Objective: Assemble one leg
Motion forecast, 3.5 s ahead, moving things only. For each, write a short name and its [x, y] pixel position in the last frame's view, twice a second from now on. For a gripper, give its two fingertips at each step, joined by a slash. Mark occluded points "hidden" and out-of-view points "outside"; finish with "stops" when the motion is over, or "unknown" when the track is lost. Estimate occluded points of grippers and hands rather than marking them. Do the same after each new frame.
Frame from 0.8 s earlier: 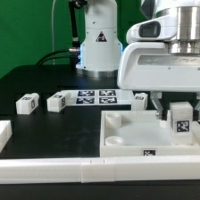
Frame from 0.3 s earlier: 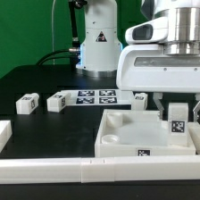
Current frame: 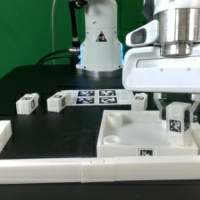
white table leg with tags: [178, 124] [180, 124] [178, 125] [177, 125] [177, 125] [177, 125] [172, 125] [164, 124]
white square tabletop: [147, 133] [147, 133] [145, 133] [144, 133] [144, 133] [144, 133] [140, 132] [136, 131]
gripper: [171, 120]/[188, 121] [175, 119]/[184, 122] [171, 118]/[183, 122] [161, 117]/[197, 122] [162, 118]/outside [164, 119]/[197, 122] [171, 119]/[190, 121] [159, 118]/[175, 122]

